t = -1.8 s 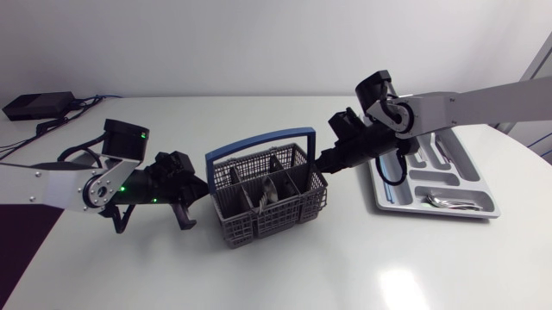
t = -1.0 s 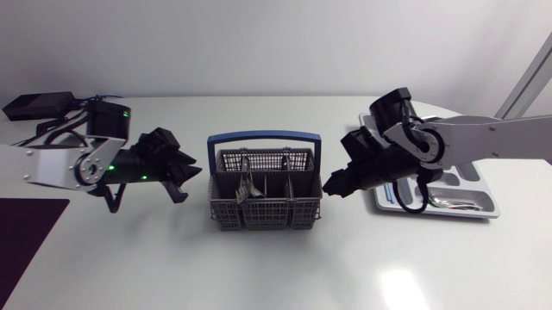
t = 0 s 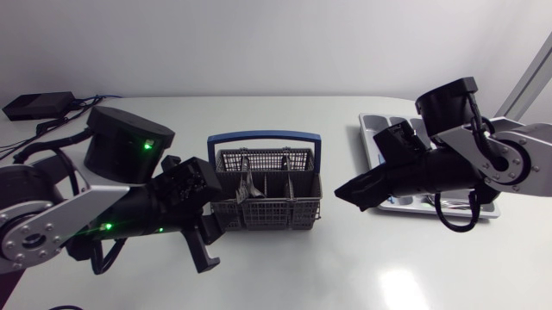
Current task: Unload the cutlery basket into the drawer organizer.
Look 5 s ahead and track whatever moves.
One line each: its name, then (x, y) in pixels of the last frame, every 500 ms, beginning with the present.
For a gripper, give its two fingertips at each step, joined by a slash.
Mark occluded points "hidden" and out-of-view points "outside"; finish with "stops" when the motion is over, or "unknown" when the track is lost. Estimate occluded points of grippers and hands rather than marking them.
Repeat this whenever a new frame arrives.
silver fork: (245, 198) (245, 198) (242, 183) (216, 155) (199, 121) (237, 128) (285, 167) (305, 173) (311, 178) (313, 184) (328, 202)
silver spoon: (255, 195) (255, 195) (248, 190) stops
robot's left gripper: (231, 196)/(240, 217) (245, 190)/(250, 199) (236, 184)/(237, 184) (214, 139)/(214, 139) (189, 107)/(189, 107) (224, 101)/(224, 101) (290, 165)/(290, 165) (314, 161)/(314, 161) (319, 167)/(319, 167) (320, 170)/(320, 170) (297, 152)/(307, 162)
robot's right gripper: (334, 196)/(356, 185) (335, 197)/(357, 185) (335, 200)/(357, 189) (336, 201)/(359, 189) (343, 190)/(368, 173) (359, 178)/(386, 155) (318, 220)/(339, 178) (297, 209)/(310, 178) (298, 191)/(300, 185) (302, 195)/(302, 194) (319, 215)/(319, 215)

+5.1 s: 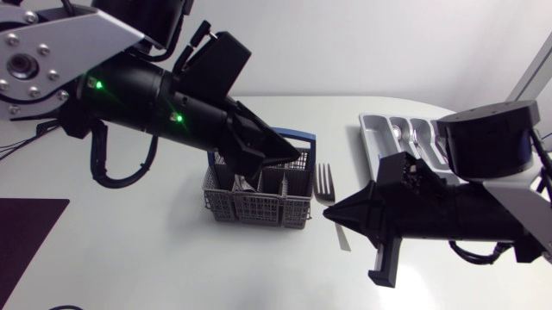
silver fork: (331, 206) (384, 174) (436, 142) (442, 122) (434, 126) (429, 138) (427, 141) (424, 144) stops
robot's left gripper: (290, 148)/(302, 159) (254, 136)/(269, 149) (211, 126)/(227, 140) (191, 131)/(208, 145) (186, 136)/(203, 150) (188, 141)/(204, 156) (190, 146)/(207, 164) (206, 158)/(222, 177) (219, 145)/(236, 161) (225, 152)/(241, 169) (231, 167)/(242, 179)
robot's right gripper: (323, 216)/(323, 216) (363, 202)/(363, 202) (428, 147)/(428, 147) (440, 123)/(440, 123) (434, 131)/(434, 131) (428, 143)/(429, 143) (421, 147)/(434, 146) (425, 139)/(449, 135) (414, 148)/(440, 142) (412, 151)/(438, 145) (411, 153)/(437, 148)

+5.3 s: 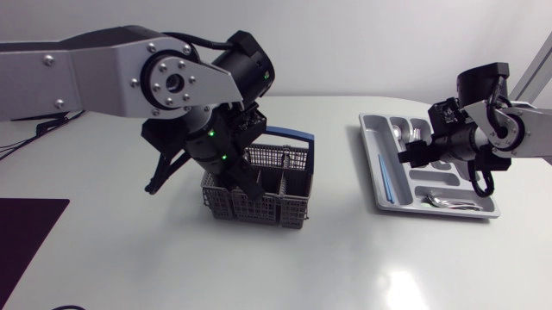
gray cutlery basket with blue handle: (259, 181) (262, 184) (267, 189) stops
silver spoon: (243, 189) hidden hidden hidden (228, 124) (242, 167) (270, 211) (286, 214) (293, 200) (300, 186) (302, 190)
robot's left gripper: (231, 170)/(237, 178) (240, 173)/(241, 174) (247, 163)/(248, 164) (236, 125)/(237, 127) (194, 84)/(196, 87) (204, 147)/(205, 149) (243, 187)/(244, 188) (270, 192)/(271, 193) (268, 173)/(269, 174) (266, 165)/(267, 165) (267, 162)/(268, 163)
robot's right gripper: (410, 156)/(437, 151) (409, 161)/(436, 155) (407, 166)/(433, 160) (404, 165)/(431, 158) (394, 150)/(422, 140) (378, 158)/(408, 140) (351, 196)/(377, 170) (314, 222)/(336, 191) (288, 192)/(310, 164) (287, 189)/(300, 170) (290, 183)/(294, 177)

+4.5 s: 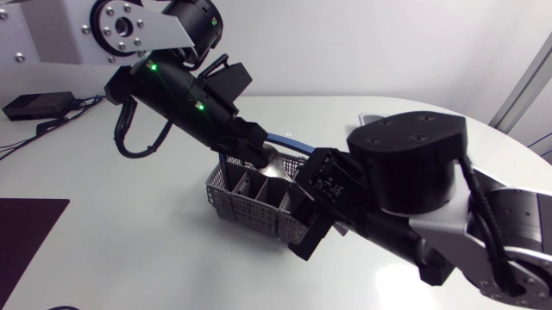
silver spoon: (300, 186) (302, 190) (305, 193) (336, 179) (402, 146) (426, 130) (411, 129) (405, 140) (403, 145) hidden hidden
robot's left gripper: (266, 165)/(267, 165) (267, 162)/(268, 163) (265, 164)/(269, 165) (247, 114)/(268, 117) (196, 104)/(218, 110) (176, 116)/(197, 124) (171, 126)/(193, 134) (174, 133)/(195, 141) (181, 149)/(200, 159) (198, 176)/(213, 189) (195, 185)/(210, 201)
robot's right gripper: (287, 189)/(300, 170) (290, 183)/(294, 177) (293, 182)/(293, 180) (314, 182)/(315, 181) (408, 134)/(408, 134) (419, 127)/(420, 127) (409, 129)/(409, 129) (402, 141)/(407, 141) (380, 148)/(400, 145) (339, 191)/(358, 181) (323, 201)/(341, 190)

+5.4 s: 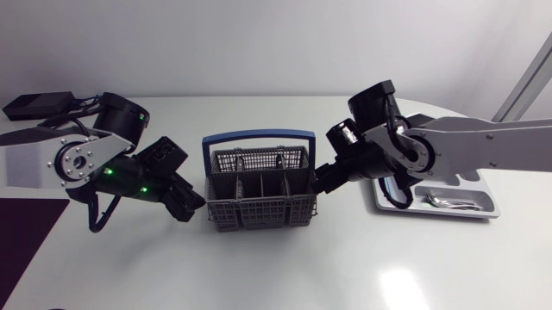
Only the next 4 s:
robot's left gripper: (193, 187)/(208, 204) (199, 183)/(213, 198) (196, 181)/(210, 196) (194, 180)/(210, 195) (157, 157)/(184, 176) (102, 139)/(139, 157) (74, 138)/(122, 155) (67, 169)/(117, 179) (68, 189)/(116, 191)
robot's right gripper: (315, 180)/(333, 169) (317, 177)/(335, 167) (315, 183)/(333, 172) (318, 189)/(338, 177) (356, 173)/(390, 156) (414, 163)/(459, 149) (441, 166)/(497, 153) (439, 183)/(492, 178) (434, 192)/(483, 192)

